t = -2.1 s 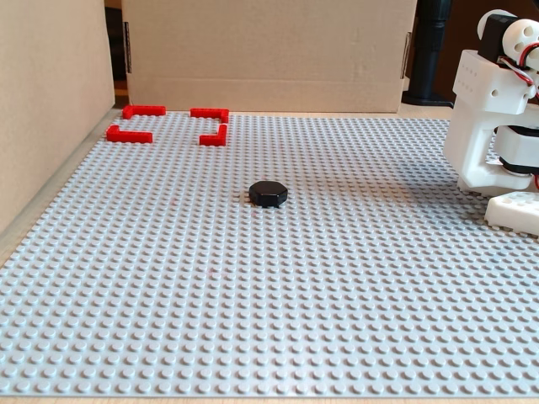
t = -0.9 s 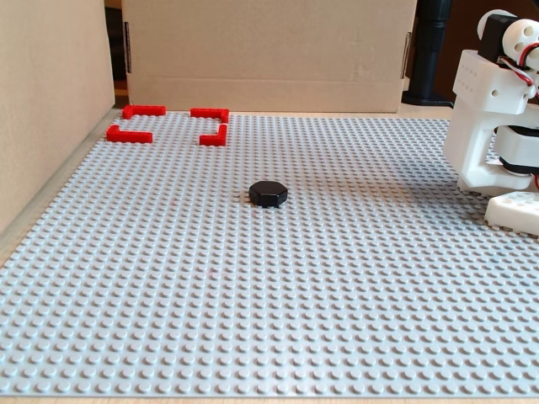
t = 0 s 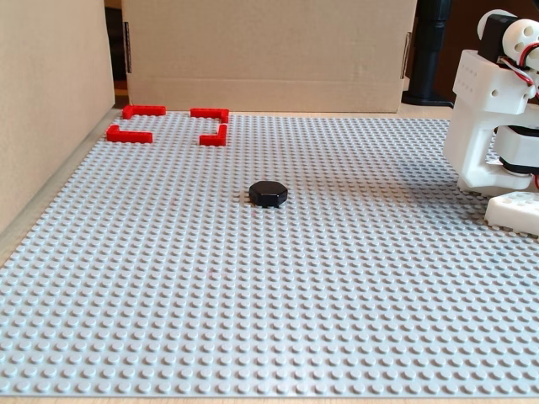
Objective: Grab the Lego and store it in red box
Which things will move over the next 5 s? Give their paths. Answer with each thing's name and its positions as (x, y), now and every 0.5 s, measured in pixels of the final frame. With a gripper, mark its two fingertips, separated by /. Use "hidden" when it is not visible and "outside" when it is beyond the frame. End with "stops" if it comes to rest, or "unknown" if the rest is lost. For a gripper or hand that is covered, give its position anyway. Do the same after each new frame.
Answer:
white robot gripper: outside outside outside outside outside outside outside (296, 144)/(280, 126) (292, 176)/(279, 158) (288, 192)/(276, 173) (286, 198)/(274, 180)

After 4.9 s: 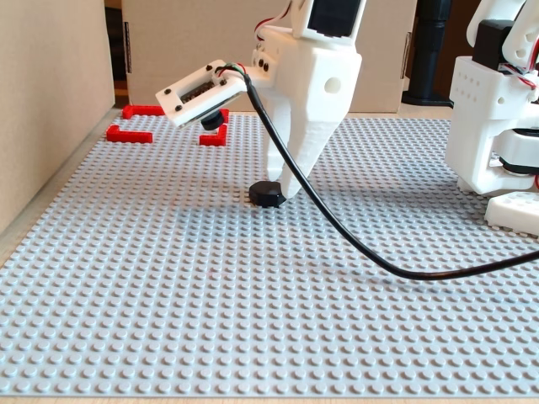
black octagonal Lego piece: (268, 194) (268, 194) (268, 194) (264, 192) (263, 198) (261, 201) (260, 203) (256, 198) (236, 108) (227, 13) hidden
white robot gripper: (287, 198)/(275, 179) (283, 201)/(269, 183) (282, 202)/(268, 183) (283, 193)/(276, 183) (284, 205)/(271, 187) (281, 210)/(266, 190) (277, 220)/(262, 198) (272, 211)/(261, 193) (250, 122)/(244, 105) (239, 29)/(235, 10) outside

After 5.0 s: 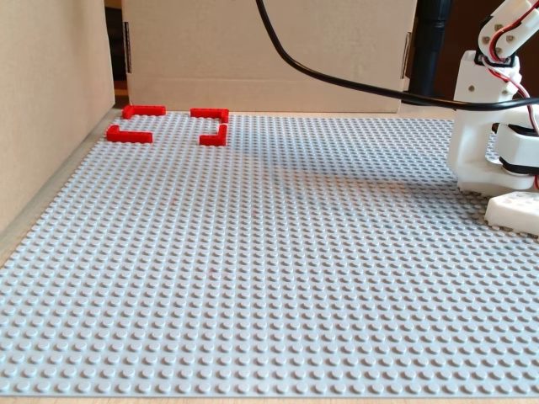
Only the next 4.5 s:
black octagonal Lego piece: hidden hidden (177, 90) (177, 91) (177, 114) stops
white robot gripper: outside outside (172, 100)/(187, 95) (172, 102)/(189, 96) (175, 86)/(199, 82) outside outside outside outside outside

